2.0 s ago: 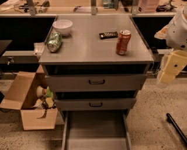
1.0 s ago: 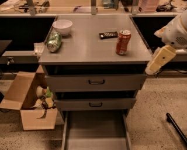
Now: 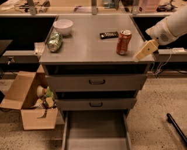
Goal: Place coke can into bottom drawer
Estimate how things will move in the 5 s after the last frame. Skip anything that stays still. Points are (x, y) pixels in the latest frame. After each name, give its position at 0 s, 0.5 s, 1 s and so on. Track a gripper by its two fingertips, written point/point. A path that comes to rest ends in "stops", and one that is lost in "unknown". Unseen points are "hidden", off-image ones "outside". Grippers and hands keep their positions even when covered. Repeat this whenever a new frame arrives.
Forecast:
red coke can: (123, 42) (123, 42) (123, 42) (123, 42) (124, 42) (124, 40) (126, 38) (125, 42) (125, 54) (125, 70) (125, 87)
robot gripper with yellow fingers: (135, 59)/(146, 31) (129, 55)/(141, 30) (124, 50)/(135, 28) (120, 48)/(129, 31) (118, 45)/(124, 33) (119, 42)/(124, 33) (120, 40)/(126, 30) (120, 44)/(125, 33) (120, 57)/(124, 45) (122, 74)/(123, 61) (123, 92)/(123, 77)

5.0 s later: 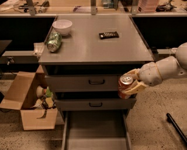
red coke can: (125, 87) (124, 102) (123, 118) (121, 129) (118, 130) (116, 132) (114, 133) (112, 134) (111, 134) stops
robot gripper with yellow fingers: (123, 92)/(123, 77) (121, 108)/(121, 93) (120, 122)/(120, 110) (117, 132)/(119, 122) (115, 133)/(116, 123) (112, 135)/(114, 125) (110, 136)/(112, 126) (108, 136)/(111, 127) (107, 137)/(110, 128) stops

